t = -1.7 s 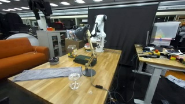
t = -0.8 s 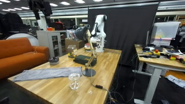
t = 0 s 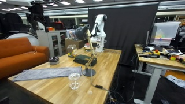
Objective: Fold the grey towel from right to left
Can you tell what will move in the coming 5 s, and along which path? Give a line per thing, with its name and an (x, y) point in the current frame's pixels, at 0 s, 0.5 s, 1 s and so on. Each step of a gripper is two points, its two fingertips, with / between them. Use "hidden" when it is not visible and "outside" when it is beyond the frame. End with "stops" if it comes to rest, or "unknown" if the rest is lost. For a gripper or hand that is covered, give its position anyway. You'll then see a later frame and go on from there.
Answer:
gripper: (47, 32)/(36, 30) (47, 32)/(36, 30) (46, 34)/(36, 33) (50, 41)/(42, 39) (50, 40)/(43, 39) (57, 45)/(51, 43) (65, 52)/(61, 51) (65, 51)/(61, 50) (67, 54)/(64, 53) (68, 59)/(66, 56) (73, 61)/(72, 58)

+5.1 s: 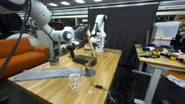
gripper: (74, 61)/(73, 59) (73, 61)/(73, 59) (74, 64)/(74, 61) (77, 66)/(76, 63) (77, 66)/(76, 63) (78, 66)/(78, 64) (78, 68)/(78, 65) (79, 68)/(79, 65) stops

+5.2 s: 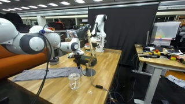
grey towel: (48, 73) (48, 73) (48, 73) (48, 73) (47, 72) (45, 72) (43, 72) (43, 72) (42, 72) (37, 72) (34, 72)
gripper: (79, 69)/(79, 67) (79, 68)/(80, 67) (77, 66)/(77, 66) (71, 62)/(71, 62) (70, 56)/(70, 56) (62, 55)/(62, 55) (53, 56)/(53, 56) (52, 57)/(52, 57) (51, 57)/(51, 57) (37, 56)/(37, 56) (30, 56)/(30, 56)

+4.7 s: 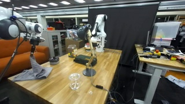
gripper: (32, 56)/(32, 56) (30, 57)/(30, 57) (34, 61)/(34, 61) (30, 58)/(29, 58) (25, 64)/(24, 64) (21, 66)/(21, 66) (18, 65)/(17, 65) (18, 65)/(17, 65) (19, 65)/(17, 65) (33, 65)/(26, 65) (41, 66)/(32, 67)

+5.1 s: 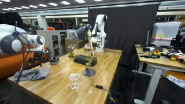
gripper: (41, 67)/(32, 67) (40, 68)/(30, 68) (41, 69)/(31, 69) (38, 71)/(29, 70) (39, 70)/(29, 70) (41, 69)/(33, 69) (41, 69)/(33, 69) stops

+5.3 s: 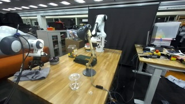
gripper: (40, 70)/(31, 70) (38, 71)/(33, 71) (37, 71)/(34, 71) (36, 71)/(35, 71) (39, 70)/(33, 70) (40, 69)/(32, 68) (39, 69)/(31, 69) (37, 70)/(33, 70) (36, 69)/(34, 69) stops

